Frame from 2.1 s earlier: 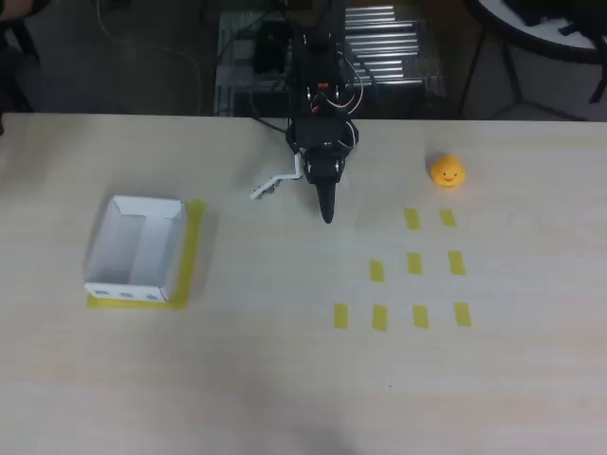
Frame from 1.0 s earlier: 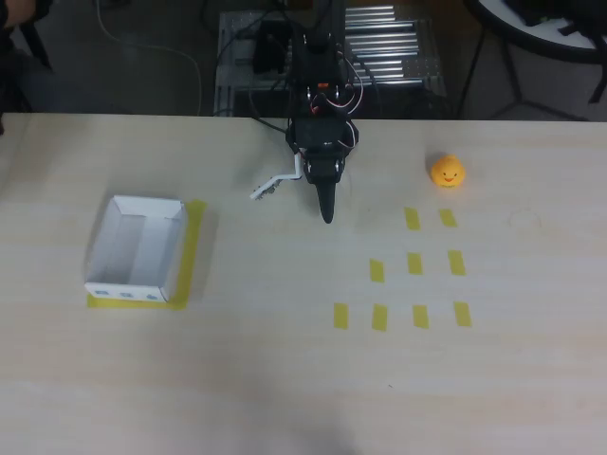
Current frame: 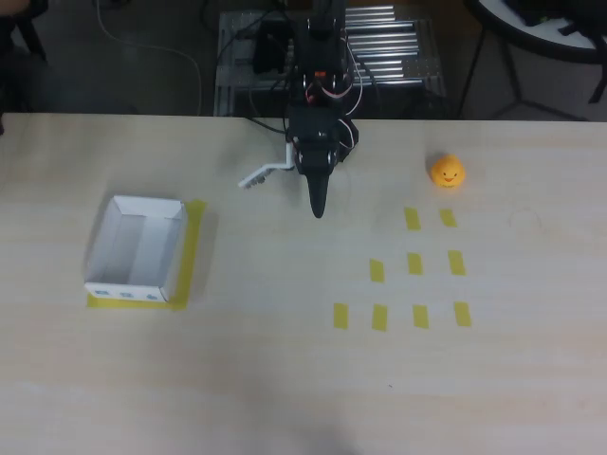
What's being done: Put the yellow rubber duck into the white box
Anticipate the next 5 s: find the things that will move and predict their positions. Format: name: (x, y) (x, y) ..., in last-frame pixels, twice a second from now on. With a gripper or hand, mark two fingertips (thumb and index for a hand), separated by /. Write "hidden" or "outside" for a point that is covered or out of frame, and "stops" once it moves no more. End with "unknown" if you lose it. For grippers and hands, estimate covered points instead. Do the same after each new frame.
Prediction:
human hand: outside outside outside outside (42, 116)/(26, 136) (61, 117)/(42, 136) (71, 127)/(50, 143) (68, 137)/(53, 153) (64, 147)/(56, 162) (61, 153)/(57, 168) outside
gripper: (319, 218)/(319, 218) (331, 190)/(331, 190) (355, 173)/(373, 187) (400, 156)/(468, 167) (430, 152)/(503, 163) (424, 152)/(488, 160) (422, 148)/(480, 156) (416, 157)/(473, 168) (413, 166)/(467, 180) (420, 176)/(439, 181) (461, 166)/(474, 170)

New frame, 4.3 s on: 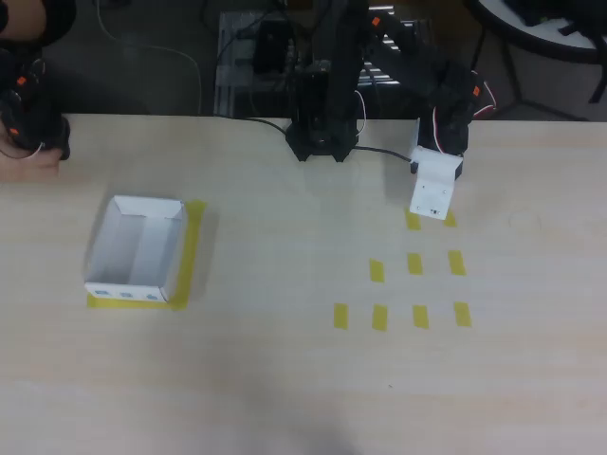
yellow rubber duck: hidden hidden hidden (262, 135) (164, 149) (166, 191) (145, 199) (124, 209) (130, 222) (135, 235) (138, 240)
gripper: (413, 173)/(445, 181) (435, 174)/(448, 178) (439, 159)/(449, 161) (224, 135)/(217, 130) (151, 158)/(143, 154) (167, 199)/(158, 200) (142, 205)/(131, 205) (126, 217)/(115, 216) (132, 223)/(109, 225) (139, 226)/(109, 231) (140, 215)/(140, 215)

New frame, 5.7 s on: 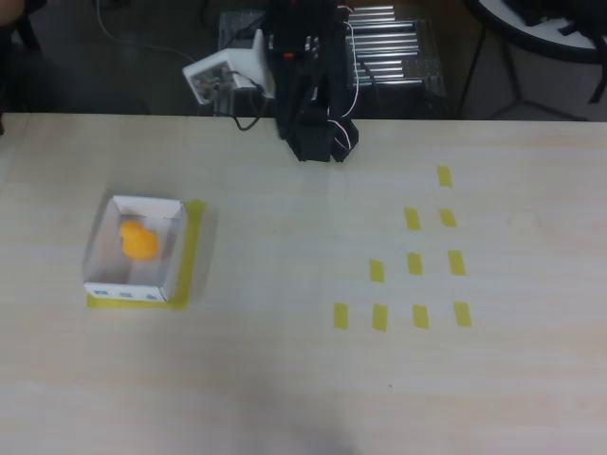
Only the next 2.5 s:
gripper: (282, 138)/(282, 138) (314, 182)/(314, 182) (317, 227)/(317, 227) (317, 232)/(317, 232) stops

